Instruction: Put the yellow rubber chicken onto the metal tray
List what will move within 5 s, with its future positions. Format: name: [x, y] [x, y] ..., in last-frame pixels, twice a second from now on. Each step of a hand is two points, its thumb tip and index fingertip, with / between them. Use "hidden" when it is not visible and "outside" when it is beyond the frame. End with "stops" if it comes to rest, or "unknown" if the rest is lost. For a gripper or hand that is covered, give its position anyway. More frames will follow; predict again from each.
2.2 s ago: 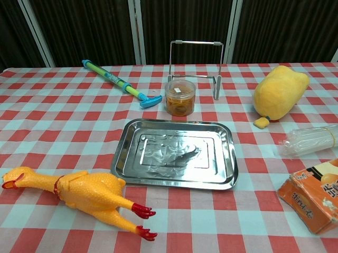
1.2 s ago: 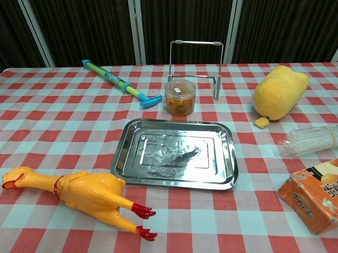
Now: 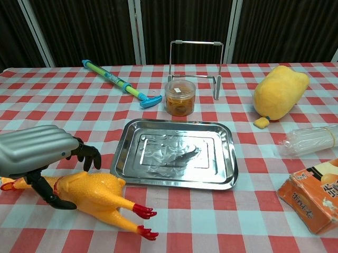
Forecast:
yellow rubber chicken: [83, 196] [86, 193] [95, 191] [98, 173] [112, 108] [151, 65] [188, 61] [226, 72] [251, 79] [254, 81] [254, 83]
left robot hand: [76, 207]/[98, 168] [75, 205]/[93, 170] [81, 201]/[94, 168] [80, 182]/[94, 149] [92, 116]/[106, 83] [133, 71]/[145, 37] [170, 66]/[183, 31] [206, 77]/[218, 42] [230, 82]/[241, 46] [233, 84]/[244, 50] [235, 87]/[246, 53]
right robot hand: outside outside outside outside outside [313, 95]/[295, 55] [311, 102]/[283, 60] [300, 104]/[269, 60] [279, 105]/[262, 58] [271, 105]/[259, 60] [268, 102]/[261, 64]

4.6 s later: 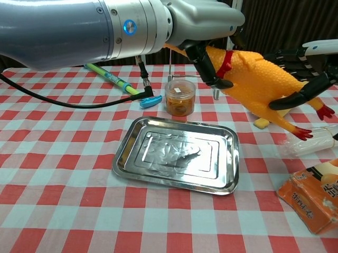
yellow rubber chicken: [253, 82] [255, 83] [255, 84] [255, 85] [255, 82] [255, 83] [250, 82] [258, 90] [262, 92] [261, 88] [257, 90]
left robot hand: [232, 85]/[244, 51] [236, 87]/[246, 53] [238, 90]/[248, 55] [238, 90]/[247, 54] [238, 88]/[247, 53] [237, 86]/[246, 52] [232, 85]/[243, 51] [238, 92]/[249, 58] [242, 95]/[253, 61] [243, 95]/[253, 60] [239, 95]/[249, 61]
right robot hand: [270, 105]/[259, 60] [268, 101]/[262, 65] [265, 97]/[264, 69] [264, 96]/[265, 70] [266, 98]/[264, 67] [271, 106]/[267, 68] [284, 124]/[268, 69] [279, 118]/[264, 69] [273, 109]/[264, 70] [270, 101]/[267, 70] [275, 106]/[264, 68]

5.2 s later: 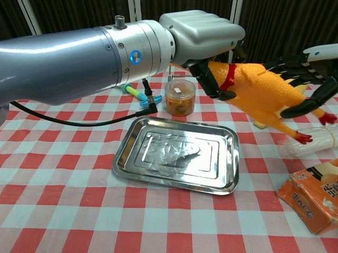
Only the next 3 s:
yellow rubber chicken: [255, 93] [226, 94] [194, 101] [181, 127] [173, 144] stops
left robot hand: [236, 95]/[246, 62] [208, 97]/[217, 64] [181, 108]/[181, 77] [170, 132]/[169, 108] [158, 145]/[164, 113] [128, 114]/[135, 68] outside
right robot hand: [281, 114]/[261, 67] [321, 108]/[295, 57] outside outside outside outside outside

